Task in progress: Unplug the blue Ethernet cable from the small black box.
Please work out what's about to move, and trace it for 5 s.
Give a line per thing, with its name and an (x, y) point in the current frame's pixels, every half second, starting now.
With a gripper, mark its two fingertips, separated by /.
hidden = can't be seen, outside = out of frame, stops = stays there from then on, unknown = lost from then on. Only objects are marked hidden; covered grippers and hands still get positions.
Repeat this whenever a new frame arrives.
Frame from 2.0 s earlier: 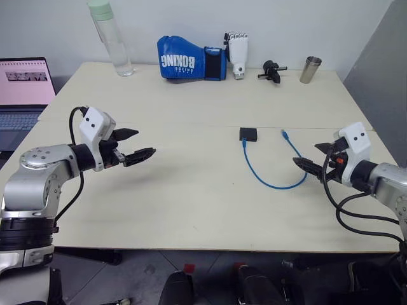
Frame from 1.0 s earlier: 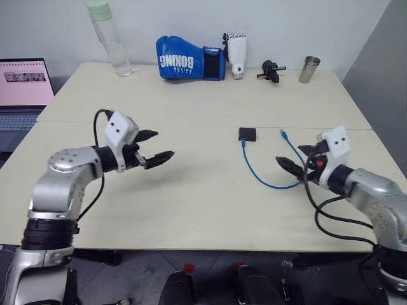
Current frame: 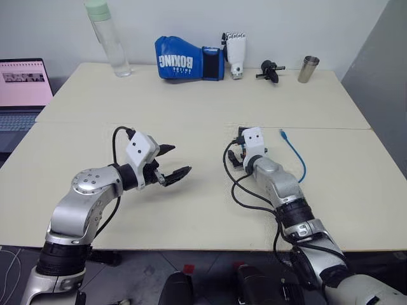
small black box: (248, 134) (245, 134) (243, 131) (238, 126) (219, 122) (219, 121) (218, 124) (218, 126) (219, 130) stops
blue Ethernet cable: (277, 165) (275, 164) (282, 159) (294, 148) (278, 140) (278, 139) (277, 141) (277, 143) (277, 146) stops
left gripper: (176, 147)/(191, 167) (173, 145)/(190, 166) (177, 135)/(194, 153) (186, 116)/(202, 128) (208, 119)/(221, 133) (217, 124)/(222, 129) (217, 126)/(221, 131) (216, 128)/(221, 133) (218, 130)/(223, 135) (218, 132)/(223, 137) (217, 133)/(221, 139)
right gripper: (228, 151)/(251, 141) (237, 145)/(249, 140) (247, 140)/(249, 137) (252, 135)/(253, 131) (236, 129)/(236, 123) (235, 128)/(235, 122) (233, 131)/(235, 121) (231, 134)/(235, 120) (228, 138)/(232, 123) (230, 139)/(232, 130) (230, 140)/(231, 136)

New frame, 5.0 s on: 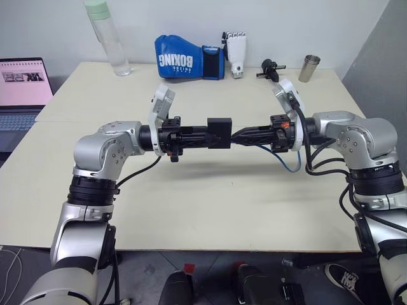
small black box: (219, 133) (220, 130) (220, 130) (220, 130) (220, 131) (220, 131) (218, 130) (219, 122) (211, 120) (204, 119) (171, 125)
blue Ethernet cable: (275, 148) (275, 147) (275, 147) (275, 147) (275, 147) (277, 149) (290, 155) (303, 165) (305, 165) stops
left gripper: (217, 133)/(221, 139) (218, 130)/(223, 135) (218, 130)/(223, 135) (218, 130)/(223, 135) (218, 131)/(223, 136) (217, 131)/(222, 136) (216, 130)/(221, 135) (217, 122)/(222, 127) (210, 121)/(215, 125) (204, 119)/(208, 124) (170, 123)/(175, 128)
right gripper: (230, 140)/(231, 136) (234, 141)/(236, 135) (234, 143)/(238, 134) (233, 141)/(234, 135) (231, 140)/(232, 135) (236, 142)/(236, 137) (255, 152)/(257, 149) (267, 161)/(270, 156) (259, 152)/(266, 140) (250, 142)/(261, 123) (239, 152)/(252, 130)

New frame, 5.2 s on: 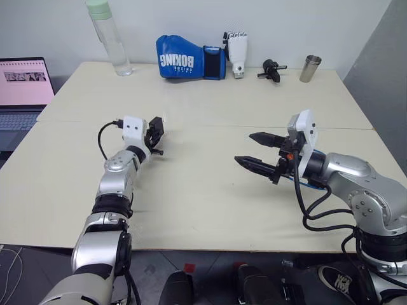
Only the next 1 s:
left gripper: (153, 126)/(160, 130) (143, 133)/(155, 140) (119, 127)/(139, 140)
right gripper: (234, 158)/(249, 135) (239, 162)/(254, 141) (268, 172)/(283, 151)

